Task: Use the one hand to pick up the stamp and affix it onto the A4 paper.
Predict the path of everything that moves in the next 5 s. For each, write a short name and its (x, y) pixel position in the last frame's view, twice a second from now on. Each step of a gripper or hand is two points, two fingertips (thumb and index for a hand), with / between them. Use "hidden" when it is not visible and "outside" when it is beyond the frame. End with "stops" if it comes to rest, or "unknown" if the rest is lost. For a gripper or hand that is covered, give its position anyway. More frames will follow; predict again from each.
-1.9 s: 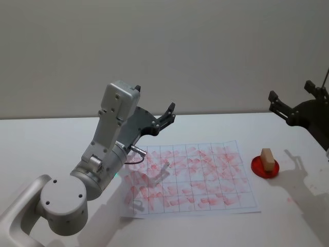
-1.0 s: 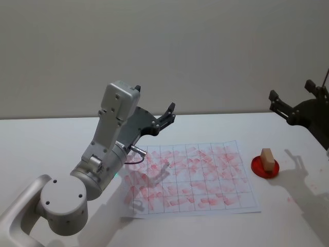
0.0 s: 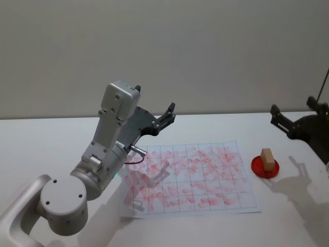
wooden block stamp: (267, 160) (267, 160) (267, 160) (267, 160) (267, 160) (267, 160) (267, 160) (267, 160) (267, 160) (265, 155) (253, 140)
right robot hand: (274, 105)/(311, 97) (270, 133)/(306, 130) (260, 144)/(293, 141) (247, 153)/(280, 149) (244, 161)/(277, 156) (244, 164)/(276, 159) (248, 162)/(279, 157) (251, 160)/(282, 154) (258, 159)/(276, 155) (260, 153)/(271, 150) (249, 139)/(260, 135)
robot's right gripper: (273, 110)/(307, 102) (269, 138)/(303, 134) (258, 147)/(290, 144) (247, 156)/(277, 151) (243, 165)/(273, 160) (243, 169)/(273, 163) (247, 165)/(278, 159) (252, 162)/(279, 157) (259, 160)/(274, 157) (263, 158)/(270, 156) (250, 141)/(257, 139)

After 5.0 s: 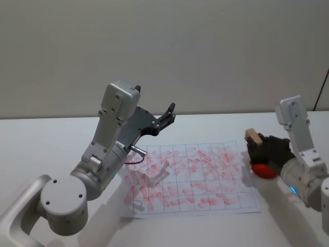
wooden block stamp: (253, 140) (226, 135) (212, 146) (211, 151) (210, 157) (210, 158) (221, 138) (242, 138) (257, 152) (263, 159) (262, 158)
right robot hand: (249, 139)/(260, 135) (223, 135)/(232, 130) (209, 146)/(218, 140) (208, 152)/(217, 146) (207, 157)/(216, 152) (207, 158)/(216, 153) (218, 138)/(226, 133) (239, 139)/(248, 134) (254, 152)/(263, 147) (259, 160)/(270, 155) (257, 161)/(271, 156)
robot's right gripper: (250, 141)/(257, 139) (224, 137)/(230, 134) (210, 147)/(215, 144) (209, 155)/(215, 152) (208, 165)/(213, 162) (208, 163)/(213, 160) (214, 138)/(220, 134) (242, 139)/(248, 135) (256, 156)/(263, 153) (260, 162)/(266, 160) (257, 164)/(267, 160)

